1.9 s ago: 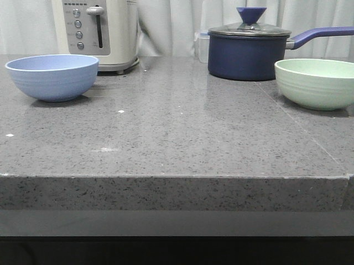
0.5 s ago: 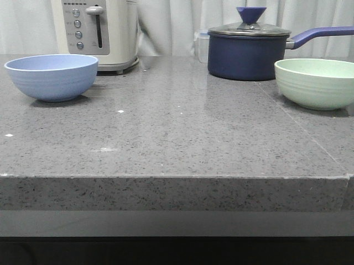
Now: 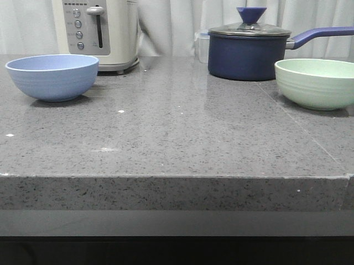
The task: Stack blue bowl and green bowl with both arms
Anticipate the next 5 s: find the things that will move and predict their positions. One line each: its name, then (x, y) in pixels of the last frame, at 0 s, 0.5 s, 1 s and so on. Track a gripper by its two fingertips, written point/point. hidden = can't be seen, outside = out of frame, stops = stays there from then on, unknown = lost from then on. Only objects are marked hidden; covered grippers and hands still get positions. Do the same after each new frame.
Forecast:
green bowl: (320, 84) (320, 84) (320, 84) (320, 84) (320, 84) (320, 83) (320, 79) (252, 48) (188, 73) (178, 86) (178, 86)
robot's right gripper: outside outside outside outside outside (352, 64)/outside outside (292, 28)/(294, 29) (211, 64)/(213, 65) (207, 67)/(217, 69) (223, 29)/(238, 30)

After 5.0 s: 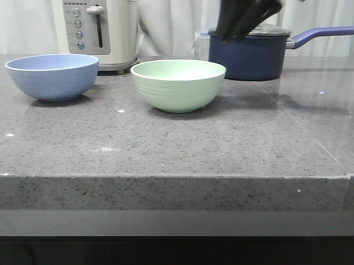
robot's left gripper: outside outside outside outside outside outside outside outside outside outside outside/(12, 59)
robot's right gripper: (222, 29)/(237, 31) outside outside outside (334, 44)/(334, 44) (262, 73)/(262, 73) (237, 75)/(237, 75) stops

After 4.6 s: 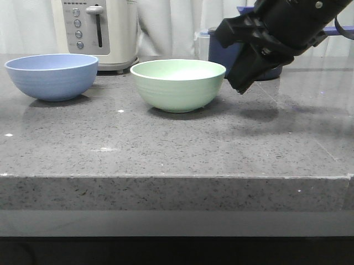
blue bowl: (53, 77) (54, 76) (55, 75) (72, 68) (149, 40) (179, 41) (179, 55) (181, 63) (179, 68) stops
robot's left gripper: outside outside/(16, 64) outside/(6, 66) (1, 45)/(3, 44) outside (127, 33)/(129, 33) (127, 43)/(129, 43) (128, 46)/(134, 47) outside outside outside
robot's right gripper: (237, 75)/(237, 75) (237, 75)/(237, 75) (237, 75)/(237, 75) (237, 75)/(237, 75) (237, 75)/(237, 75) (237, 75)/(237, 75) (237, 75)/(237, 75) (237, 75)/(237, 75) (237, 75)/(237, 75) (237, 75)/(237, 75) (246, 81)/(246, 81)

